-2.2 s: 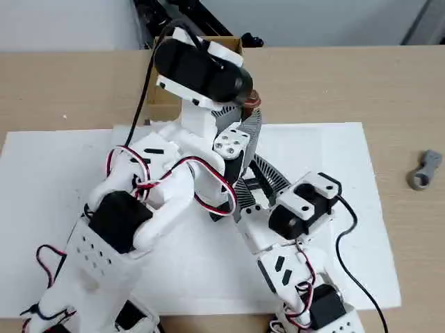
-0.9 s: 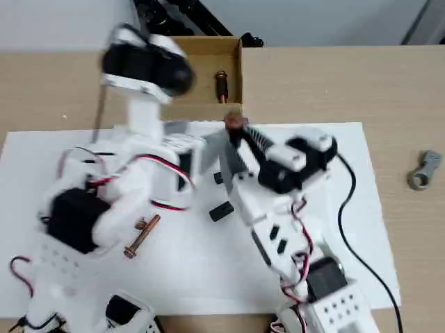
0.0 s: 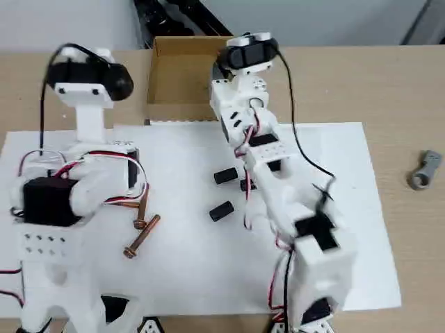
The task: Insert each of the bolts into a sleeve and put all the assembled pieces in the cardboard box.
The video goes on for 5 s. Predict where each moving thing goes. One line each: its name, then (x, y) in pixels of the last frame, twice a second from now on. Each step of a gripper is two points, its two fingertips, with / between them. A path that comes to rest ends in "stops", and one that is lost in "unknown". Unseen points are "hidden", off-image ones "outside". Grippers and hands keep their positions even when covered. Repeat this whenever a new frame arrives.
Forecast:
copper bolt: (115, 201) (115, 201) (115, 201) (115, 201) (115, 201) (114, 200) (109, 199) (88, 170) (73, 146) (73, 147) (76, 155)
left gripper: (133, 146)/(120, 144) (140, 166)/(121, 165) (129, 177)/(107, 183) (118, 188)/(92, 202) (117, 195)/(97, 209) (113, 194)/(97, 205) (107, 193)/(97, 199) (86, 161)/(78, 167) (72, 137)/(64, 144) (72, 139)/(63, 145) (74, 145)/(66, 151)
right gripper: (215, 66)/(229, 65) (207, 69)/(222, 68) (208, 75)/(225, 73) (209, 82)/(229, 78) (211, 83)/(230, 79) (211, 83)/(230, 79) (211, 83)/(230, 79) (213, 92)/(232, 89) (216, 124)/(236, 123) (214, 158)/(235, 156) (209, 186)/(231, 179)

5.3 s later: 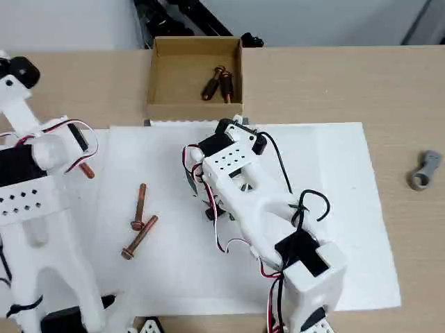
copper bolt: (78, 160) (78, 160) (78, 160) (77, 160) (102, 137) (127, 113) (166, 103) (217, 112) (214, 124) (226, 138) (234, 146)
black sleeve: (218, 211) (217, 212) (215, 212) (211, 202) (220, 199) (230, 197) (230, 192) (230, 176) (236, 172) hidden hidden
left gripper: (76, 148)/(67, 155) (76, 148)/(67, 155) (76, 148)/(67, 155) (75, 149)/(67, 155) (104, 128)/(93, 132) (133, 106)/(119, 108) (176, 98)/(159, 96) (226, 105)/(210, 102) (224, 119)/(207, 114) (235, 133)/(219, 128) (243, 142)/(227, 137)
right gripper: (206, 202)/(228, 194) (204, 212)/(225, 202) (207, 214)/(222, 205) (200, 204)/(218, 196) (209, 202)/(228, 192) (218, 200)/(238, 189) (218, 195)/(238, 184) (220, 180)/(237, 167) (224, 173)/(242, 163) stops

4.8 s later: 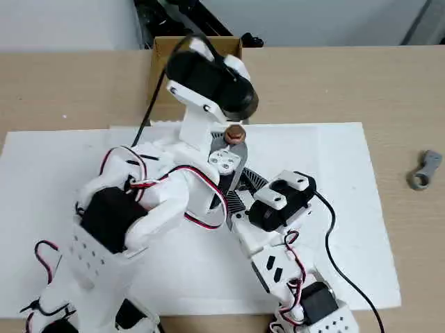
copper bolt: (233, 146) (236, 146) (241, 139) (239, 148) (237, 156) (232, 148) (225, 135) hidden hidden hidden hidden
left gripper: (242, 142)/(226, 137) (244, 142)/(229, 137) (250, 137)/(236, 132) (247, 146)/(233, 141) (245, 155)/(231, 149) (208, 147)/(188, 142) (162, 134)/(135, 130) (110, 135)/(92, 135) (108, 160)/(92, 159) (113, 164)/(96, 163) (128, 169)/(108, 170)
right gripper: (223, 174)/(241, 166) (224, 176)/(241, 167) (222, 178)/(240, 169) (223, 177)/(240, 169) (223, 177)/(241, 169) (218, 158)/(237, 151) (212, 134)/(233, 130) (204, 79)/(221, 75) (204, 65)/(221, 64) (203, 68)/(221, 67) (207, 76)/(227, 73)

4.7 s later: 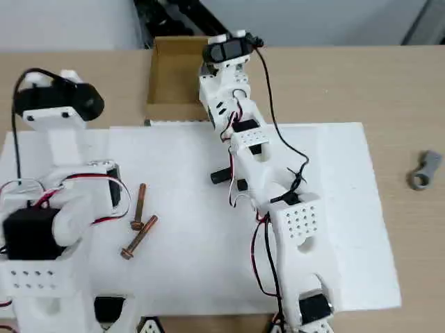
copper bolt: (140, 207) (140, 207) (140, 207) (140, 207) (139, 200) (134, 180) (129, 177) (134, 184) (134, 182) (133, 180) (130, 177)
left gripper: (113, 163)/(96, 162) (138, 173)/(115, 176) (143, 198)/(124, 199) (146, 214)/(130, 214) (143, 211)/(130, 209) (134, 193)/(124, 187) (123, 187)/(117, 176) (129, 189)/(124, 180) (129, 178)/(118, 181) (129, 167)/(112, 181) (128, 161)/(109, 179)
right gripper: (202, 69)/(221, 67) (209, 81)/(230, 77) (215, 91)/(235, 87) (218, 96)/(238, 93) (218, 96)/(238, 93) (219, 97)/(238, 93) (233, 90)/(253, 87) (245, 86)/(264, 85) (245, 86)/(264, 85) (245, 86)/(264, 85) (241, 92)/(261, 91)

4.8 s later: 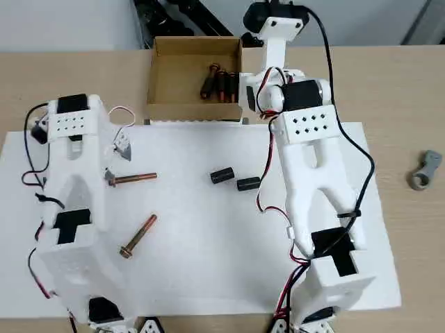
copper bolt: (133, 179) (127, 174) (121, 170) (114, 163) (107, 155) (99, 147) (96, 144) (96, 144) (96, 144) (95, 137) (107, 116)
black sleeve: (249, 183) (245, 183) (242, 182) (241, 182) (241, 184) (242, 185) (241, 186) (240, 186) (239, 175) (241, 143) (241, 128)
black sleeve: (222, 176) (219, 175) (215, 175) stops
left gripper: (129, 160)/(108, 181) (126, 161)/(110, 176) (122, 163)/(111, 171) (116, 157)/(107, 163) (108, 147)/(99, 152) (101, 137)/(90, 140) (97, 133)/(87, 136) (97, 133)/(87, 136) (97, 133)/(87, 136) (97, 127)/(86, 131) (112, 110)/(100, 112)
right gripper: (245, 86)/(264, 85) (236, 101)/(256, 100) (228, 117)/(248, 115) (226, 133)/(246, 131) (228, 150)/(247, 146) (230, 167)/(248, 161) (232, 181)/(249, 174) (232, 184)/(248, 178) (232, 173)/(247, 168) (231, 142)/(249, 136) (230, 130)/(249, 121)

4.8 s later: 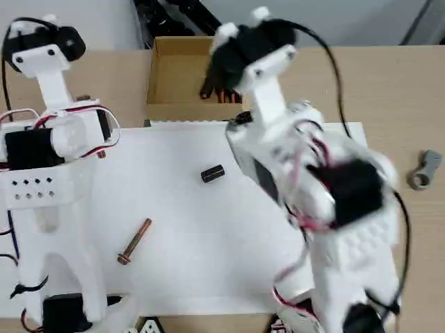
copper bolt: (92, 127) (128, 100) (161, 82) (181, 94) (201, 106) (202, 114) (207, 119) (211, 122) (205, 125) (200, 128) (196, 130)
black sleeve: (243, 121) (240, 139) (235, 155) (223, 160) (212, 165) (209, 166) (209, 166) hidden hidden hidden (210, 165)
left gripper: (97, 119)/(86, 123) (136, 95)/(122, 97) (171, 79)/(155, 79) (191, 93)/(175, 92) (210, 107)/(195, 106) (211, 113)/(196, 110) (216, 118)/(202, 113) (221, 121)/(206, 116) (216, 123)/(200, 119) (210, 125)/(194, 122) (207, 126)/(190, 124)
right gripper: (231, 124)/(250, 115) (228, 140)/(247, 131) (223, 154)/(242, 144) (212, 162)/(230, 150) (200, 169)/(219, 155) stops

